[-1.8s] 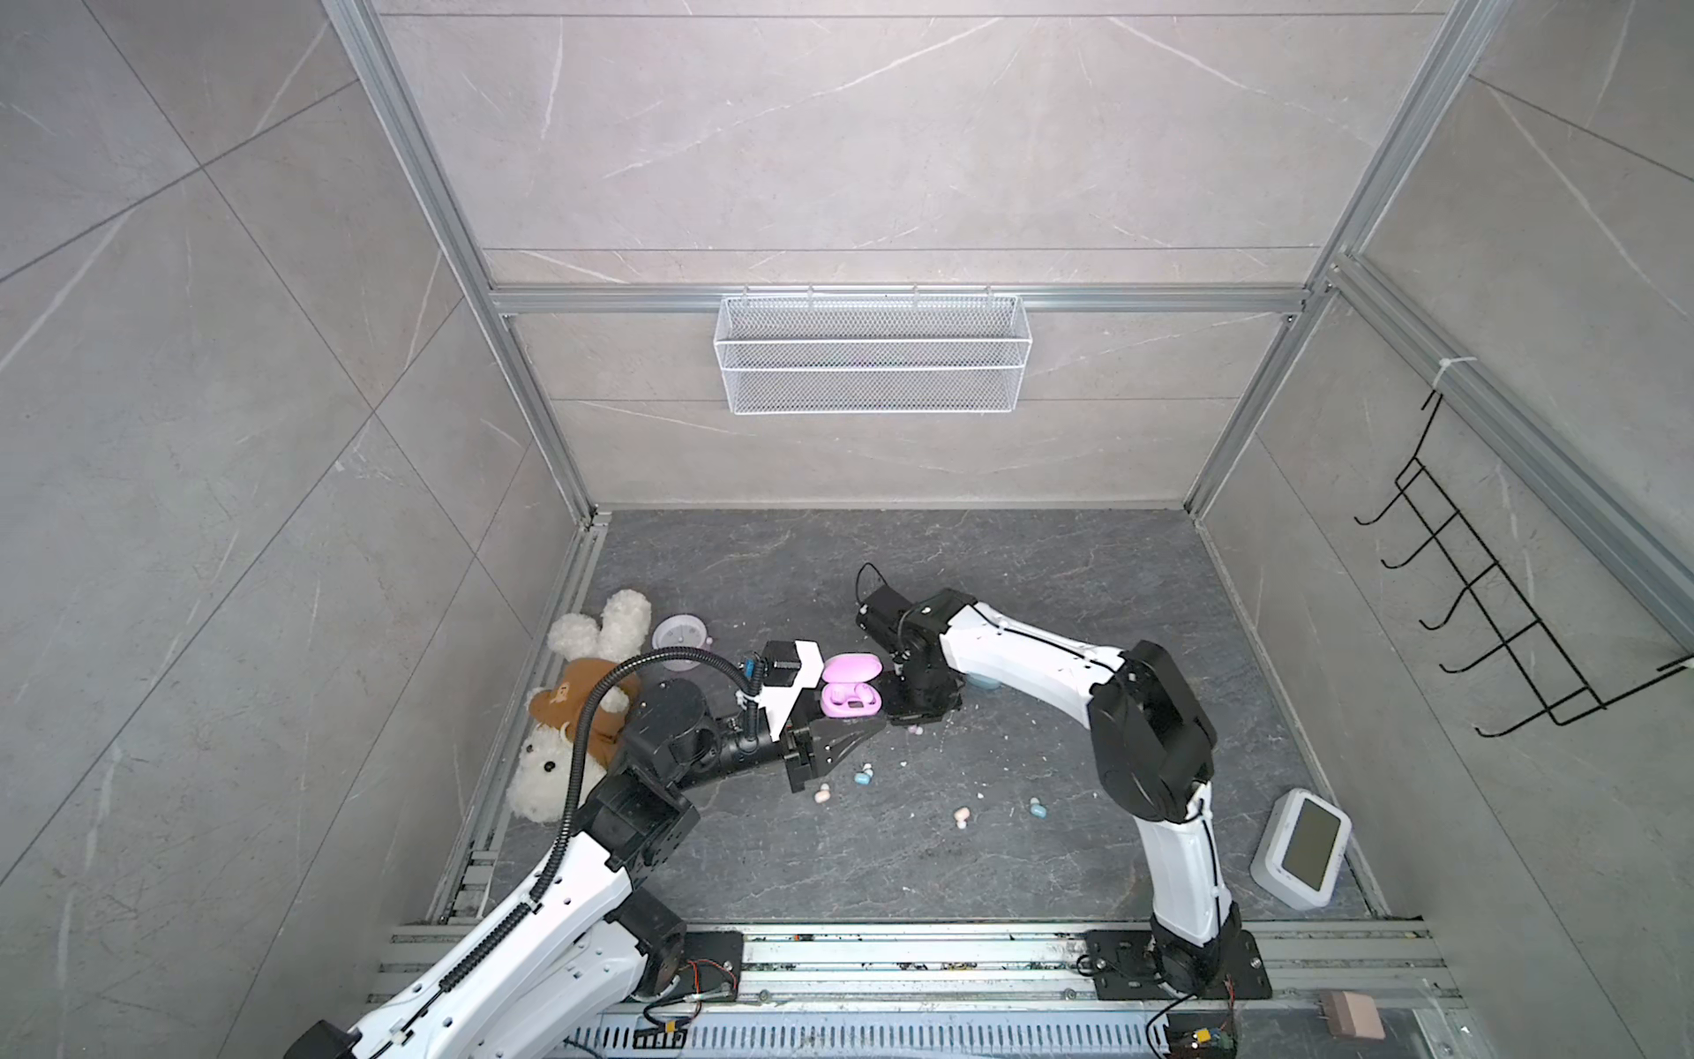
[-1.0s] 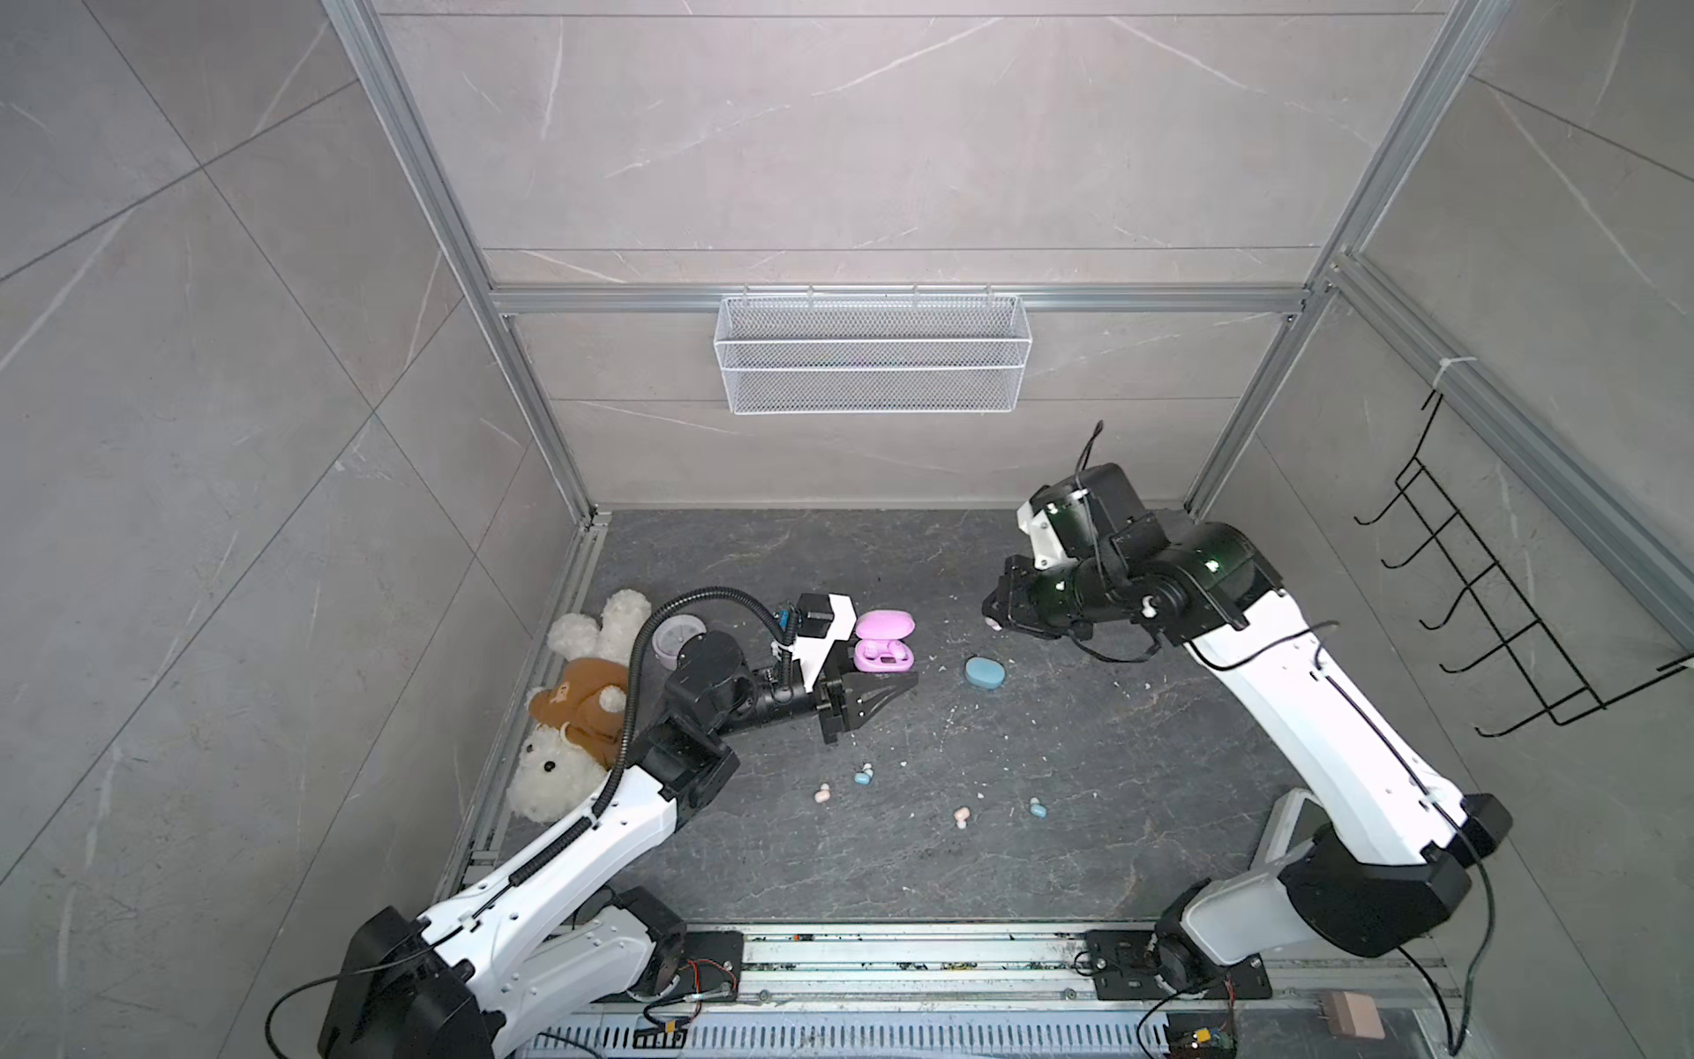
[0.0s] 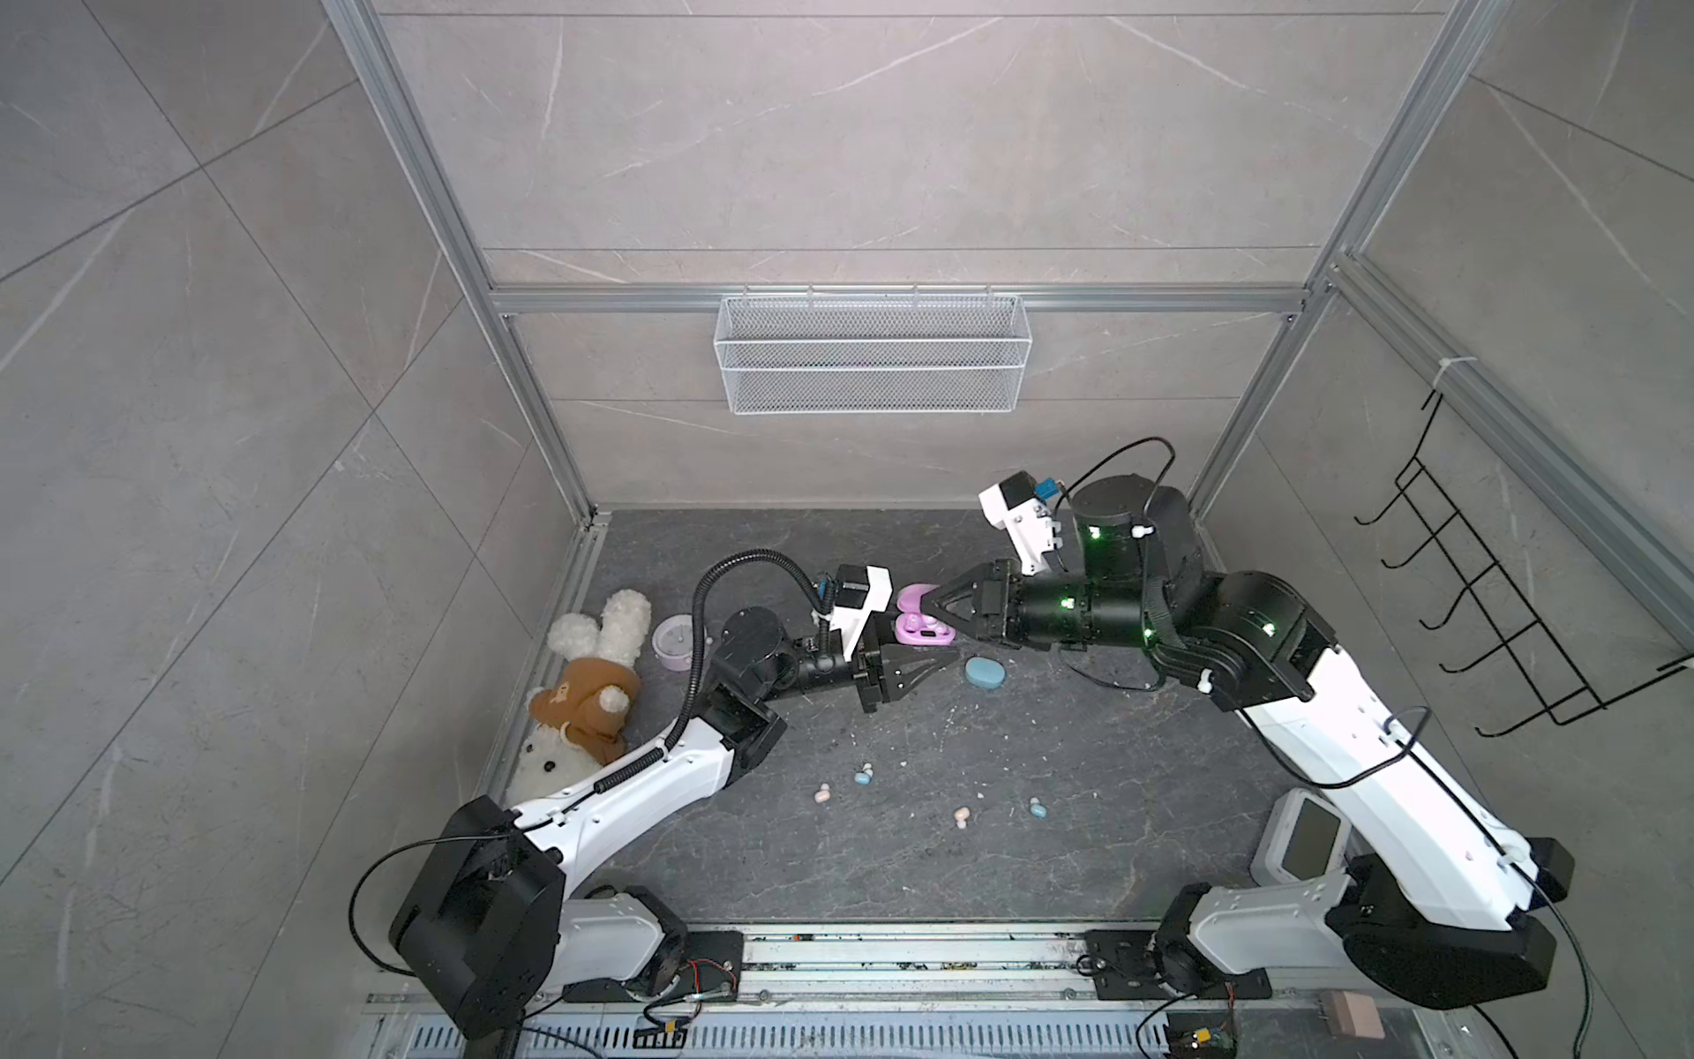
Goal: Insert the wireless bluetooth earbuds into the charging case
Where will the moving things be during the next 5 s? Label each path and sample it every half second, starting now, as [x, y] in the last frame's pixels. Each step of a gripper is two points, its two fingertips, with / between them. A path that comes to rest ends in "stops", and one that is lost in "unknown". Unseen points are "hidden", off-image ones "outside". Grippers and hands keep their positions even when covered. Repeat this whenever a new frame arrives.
pink charging case: [924, 617] [924, 622] [923, 622] [921, 625] [924, 627] [924, 627] [924, 627] [931, 641] [934, 654] stops
robot's left gripper: [948, 623]/[956, 652] [952, 627]/[959, 658] [951, 628]/[958, 659] [949, 628]/[956, 660] [949, 630]/[957, 662] [949, 630]/[956, 662] [949, 632]/[956, 664] [957, 649]/[963, 682] stops
robot's right gripper: [922, 604]/[929, 606] [900, 608]/[907, 610] [900, 611]/[906, 613] [900, 618]/[907, 621] [900, 622]/[913, 627] [906, 618]/[930, 626] [927, 610]/[956, 615] [935, 575]/[969, 585] [920, 621]/[946, 627] [929, 651]/[956, 654] [933, 653]/[981, 662]

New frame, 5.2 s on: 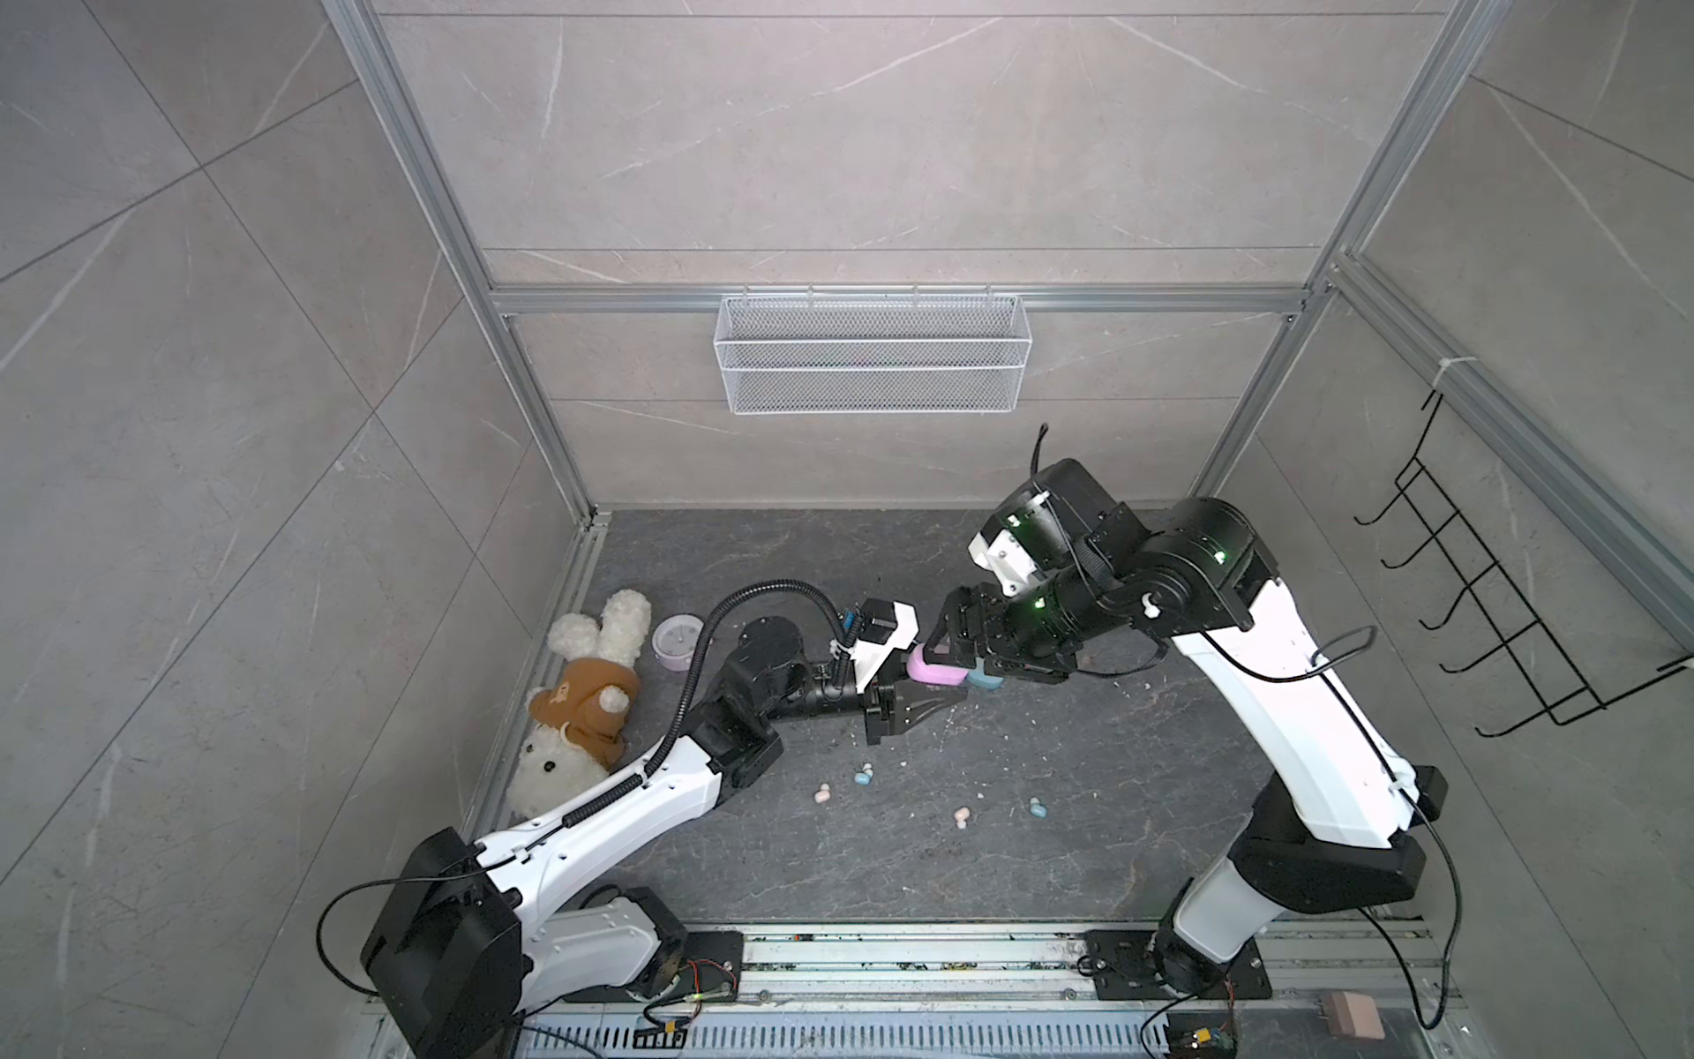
pink charging case: [937, 665] [940, 671] [940, 672] [965, 670] [1030, 663] [1094, 683] [1106, 703] [1107, 718] stops
robot's left gripper: [958, 662]/[965, 694] [960, 668]/[967, 700] [960, 668]/[968, 700] [960, 664]/[969, 701] [937, 637]/[967, 710] [876, 639]/[921, 700] [862, 640]/[911, 695] [856, 638]/[906, 692] [853, 642]/[903, 694] stops
robot's right gripper: [927, 656]/[985, 667] [903, 668]/[963, 683] [908, 669]/[954, 683] [909, 669]/[954, 682] [992, 646]/[1036, 663] [1076, 674]/[1118, 692] [1087, 694]/[1126, 711] [1083, 712]/[1125, 730] [1049, 670]/[1105, 695] [969, 660]/[1024, 678] [955, 666]/[1003, 680]

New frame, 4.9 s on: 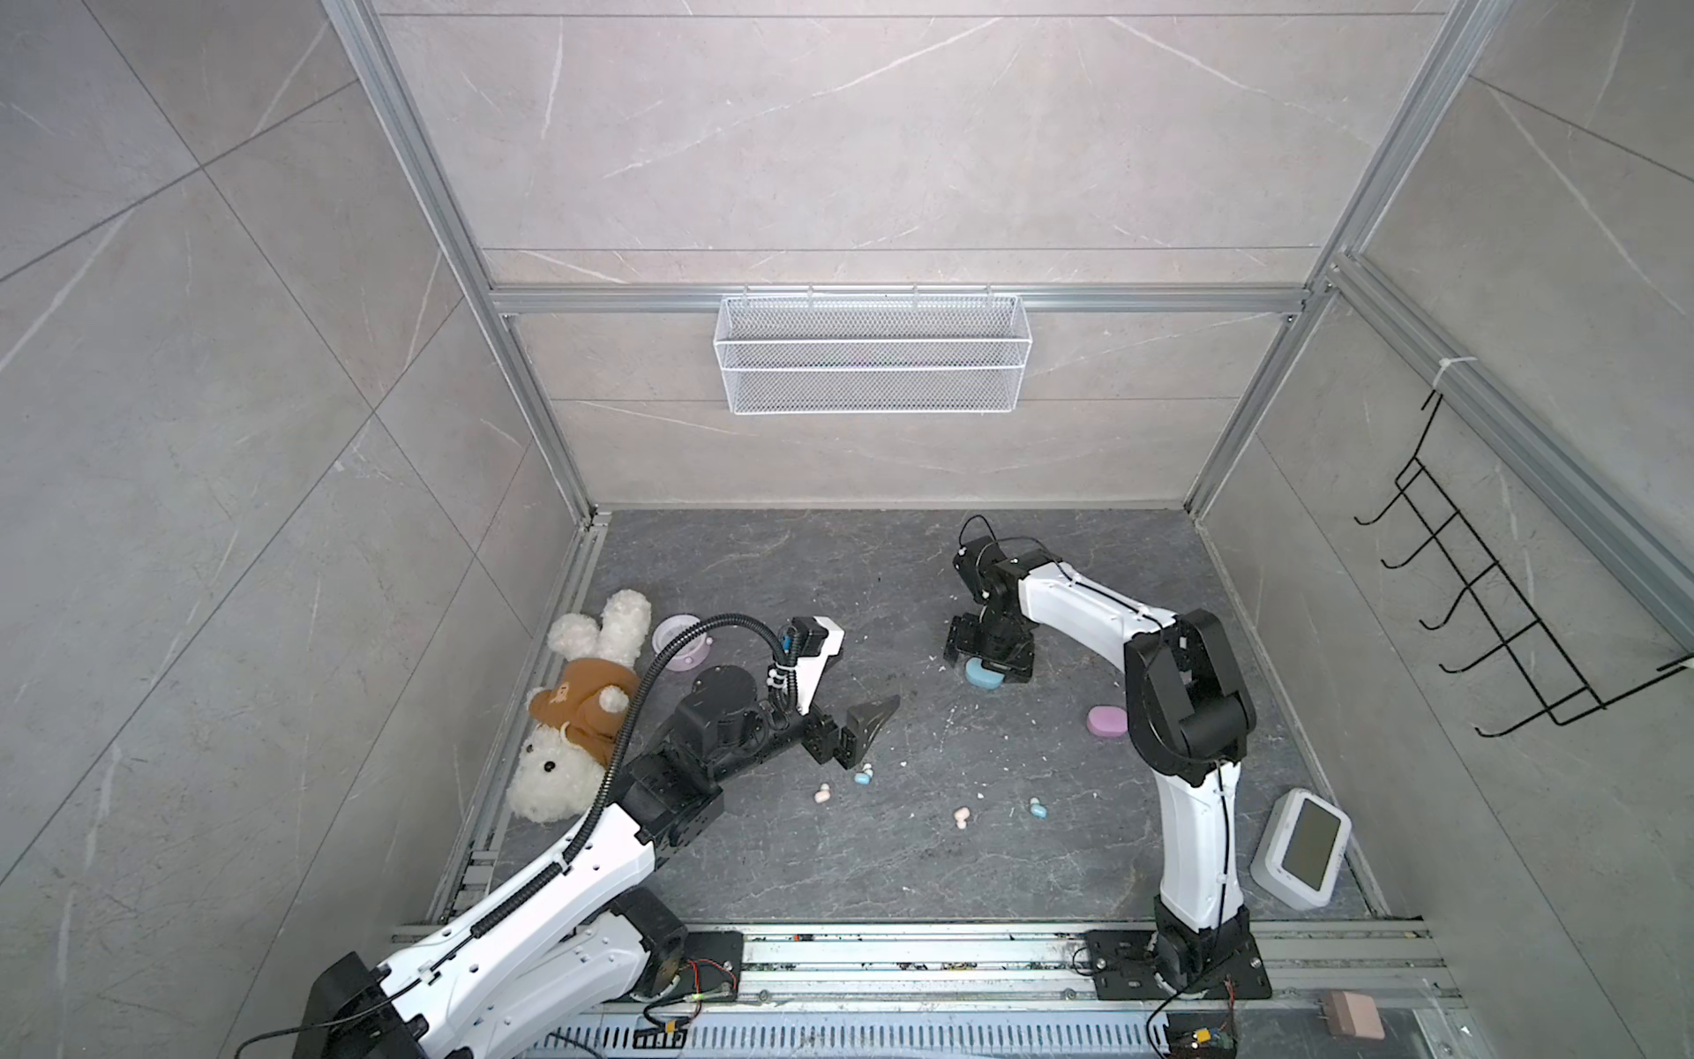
robot's left gripper: [845, 651]/[897, 701] [845, 652]/[897, 701] [849, 656]/[899, 706] [893, 657]/[929, 718] [959, 654]/[975, 722] [982, 660]/[989, 711] [987, 662]/[993, 705] stops
robot's right gripper: [955, 664]/[1004, 679] [960, 670]/[999, 681] [964, 671]/[1001, 682] [985, 645]/[1026, 657] [973, 657]/[1017, 665] [957, 672]/[1000, 677] [948, 672]/[991, 678] [947, 672]/[990, 679] [948, 673]/[991, 680] [946, 672]/[1003, 682] [967, 654]/[1023, 670]

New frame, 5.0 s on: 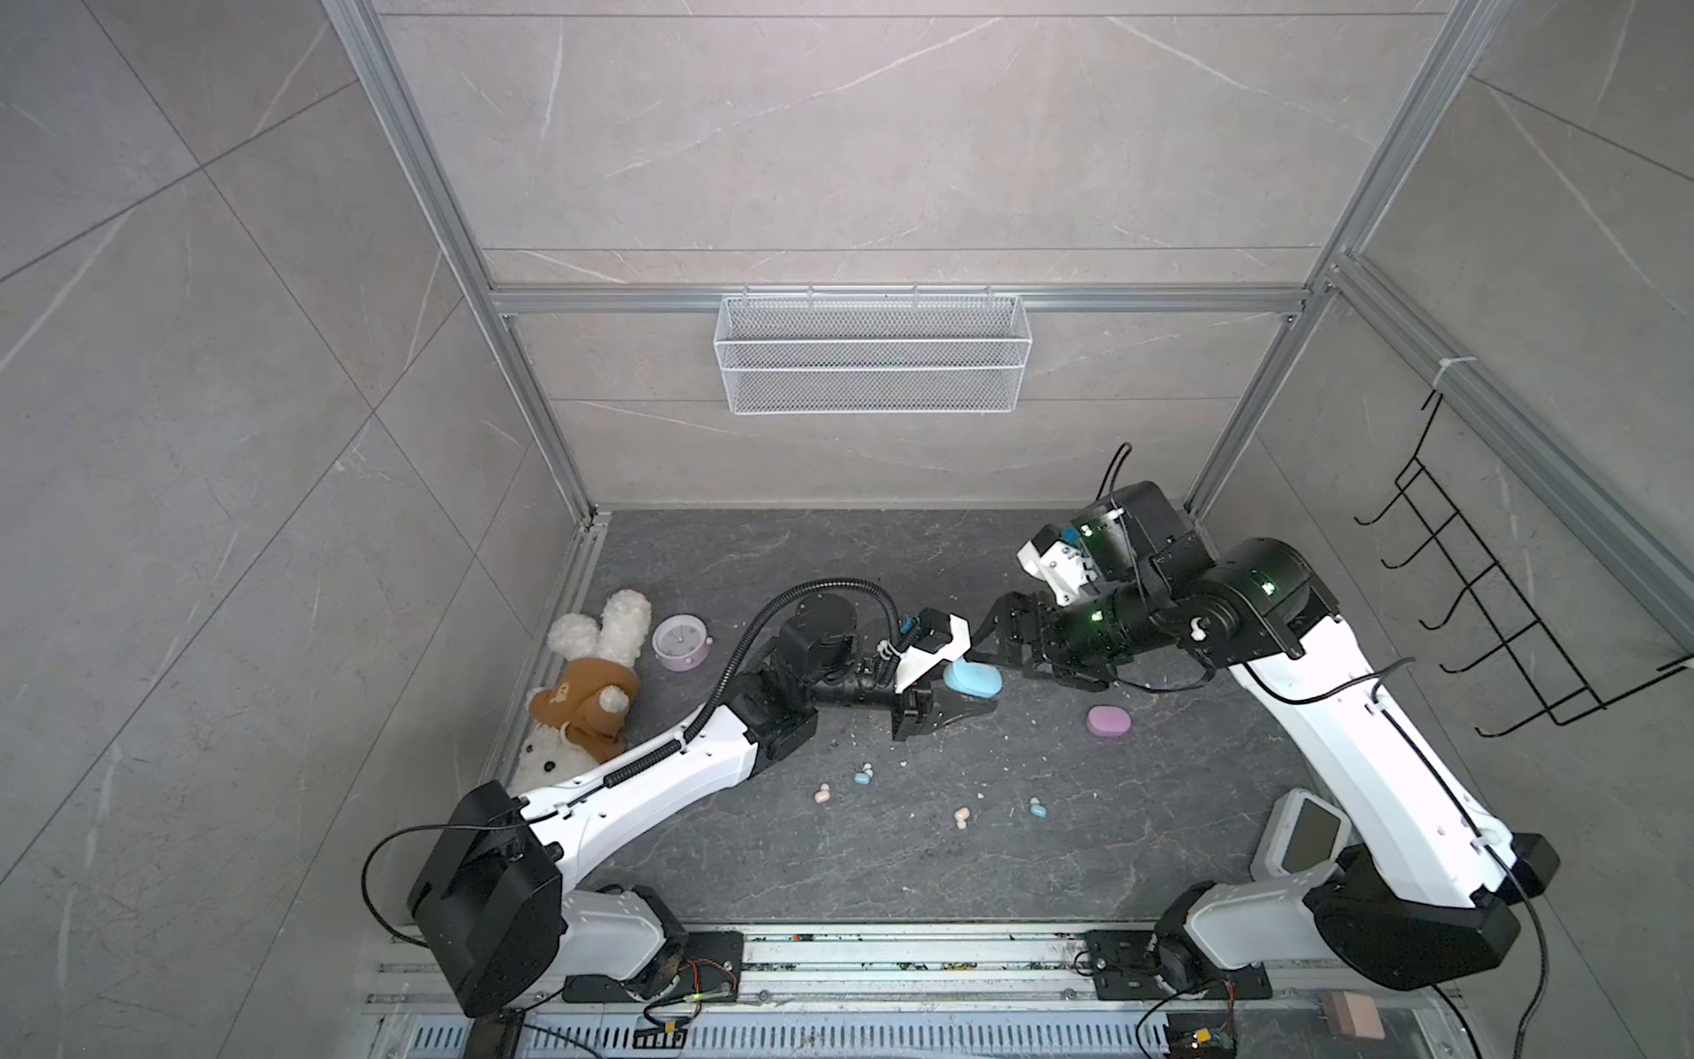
blue charging case: [971, 678] [971, 686] [966, 688] [966, 686] [968, 681] [963, 678] [937, 667] stops
robot's left gripper: [990, 673]/[994, 707] [993, 690]/[994, 722] [993, 697]/[992, 730] [989, 690]/[989, 722] [987, 694]/[987, 726] [981, 691]/[983, 724] [952, 678]/[960, 709] stops
robot's right gripper: [967, 654]/[1023, 670] [990, 703]/[1036, 671] [969, 709]/[1011, 668] [977, 696]/[1020, 657] [999, 659]/[1052, 624] [998, 668]/[1059, 634] [1020, 746]/[1085, 753] [999, 801]/[1055, 829] [998, 794]/[1047, 824] [994, 785]/[1042, 814] [973, 763]/[1018, 792]

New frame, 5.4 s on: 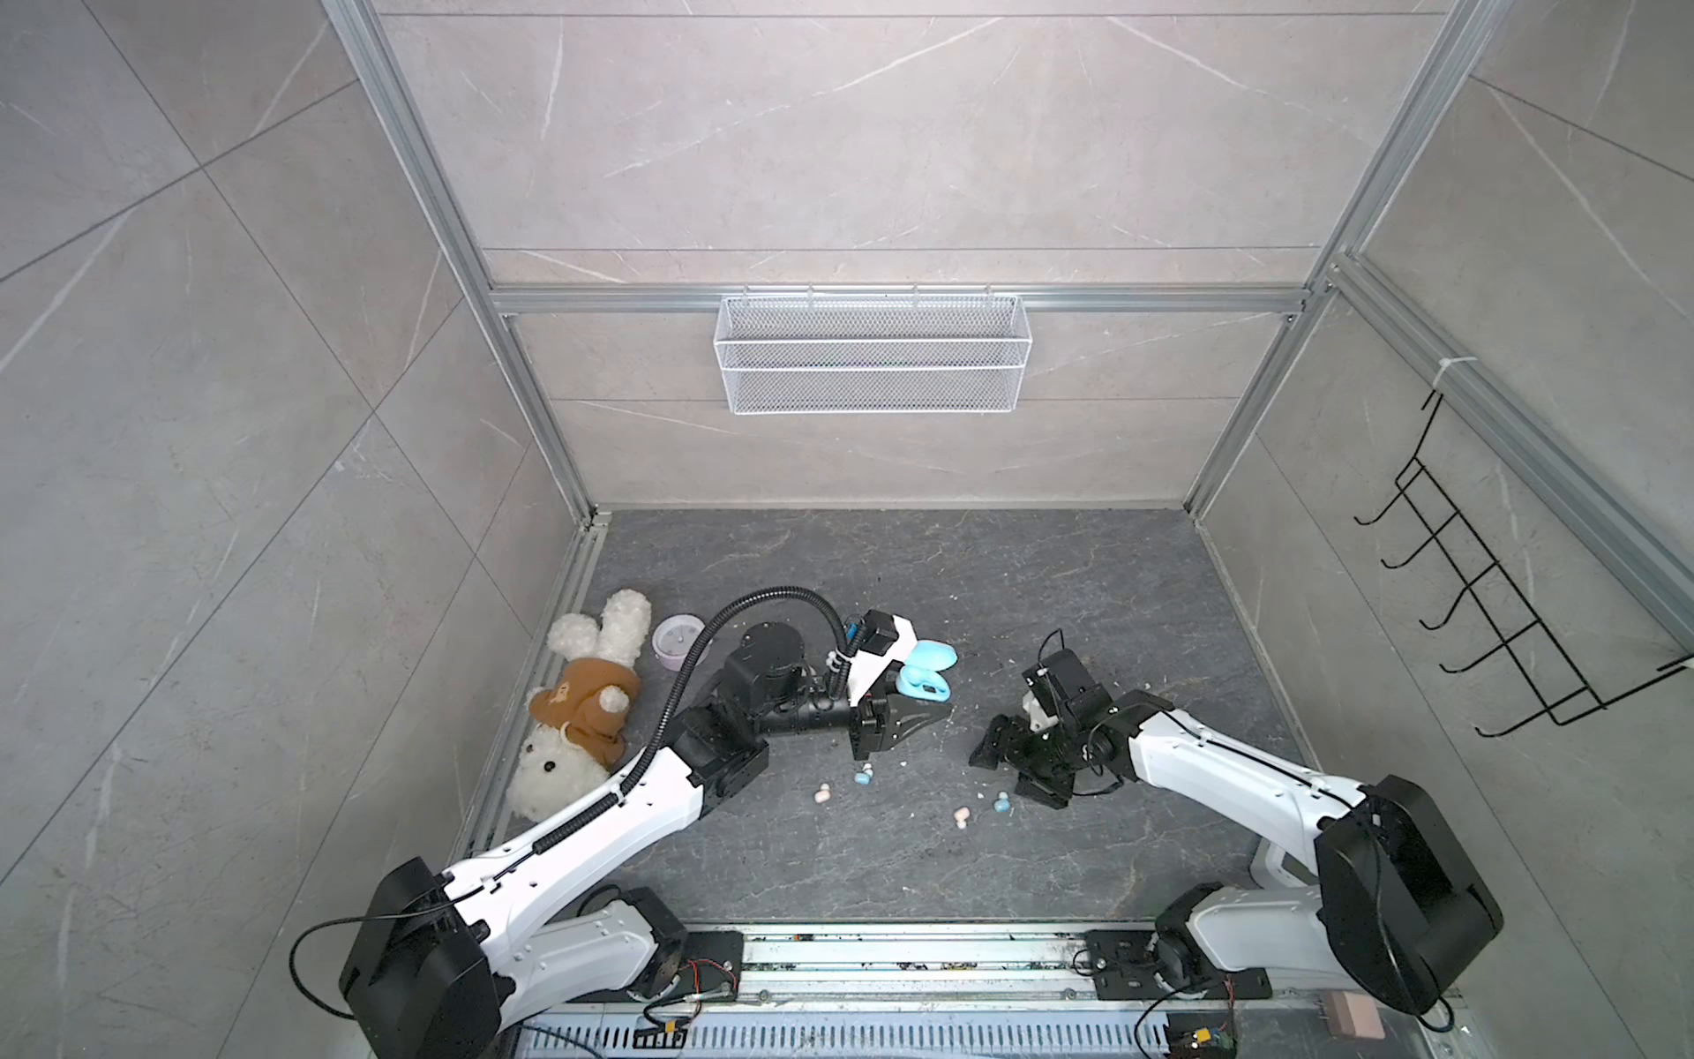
blue earbud: [1003, 802] [999, 800] [993, 793] [982, 787] [977, 785] [964, 779] [945, 770] [935, 760] stops
robot's right gripper: [971, 762]/[1015, 790] [965, 788]/[1007, 819] [963, 773]/[1001, 806] [948, 748]/[985, 781] [948, 747]/[989, 773] [937, 769]/[978, 794] [911, 753]/[948, 781] [901, 736]/[937, 762] [918, 747]/[959, 769] [919, 741]/[959, 760] [911, 742]/[951, 757]

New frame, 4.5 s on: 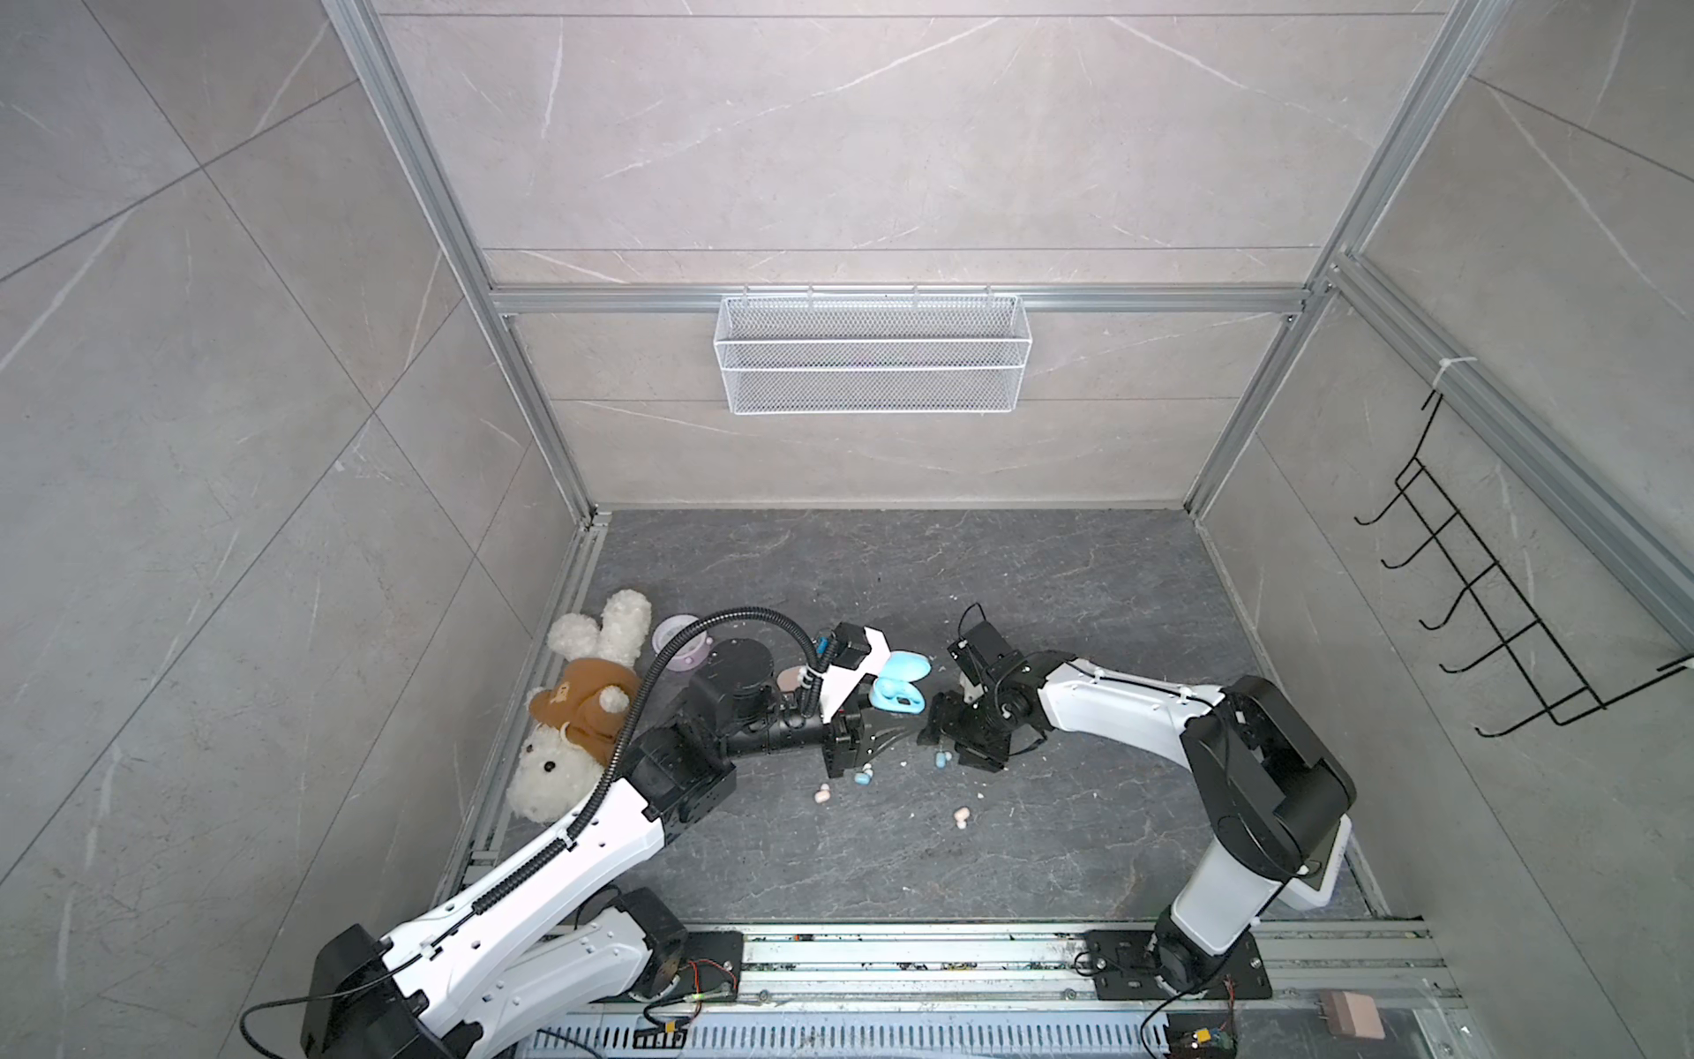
blue charging case: [900, 683] [897, 683] [895, 683] [890, 683] [876, 686] [868, 686] [868, 686] [868, 686] [868, 686] [863, 687] [853, 694]
robot's left gripper: [913, 690]/[924, 720] [912, 691]/[923, 721] [911, 690]/[923, 721] [906, 689]/[918, 720] [885, 692]/[899, 723] stops
robot's right gripper: [919, 741]/[959, 760] [911, 742]/[951, 757] [898, 746]/[939, 760] [882, 748]/[923, 760] [905, 757]/[950, 768] [915, 747]/[959, 759] [907, 738]/[949, 755] [903, 734]/[943, 753] [900, 733]/[939, 752] [890, 722]/[929, 741] [911, 730]/[943, 748]

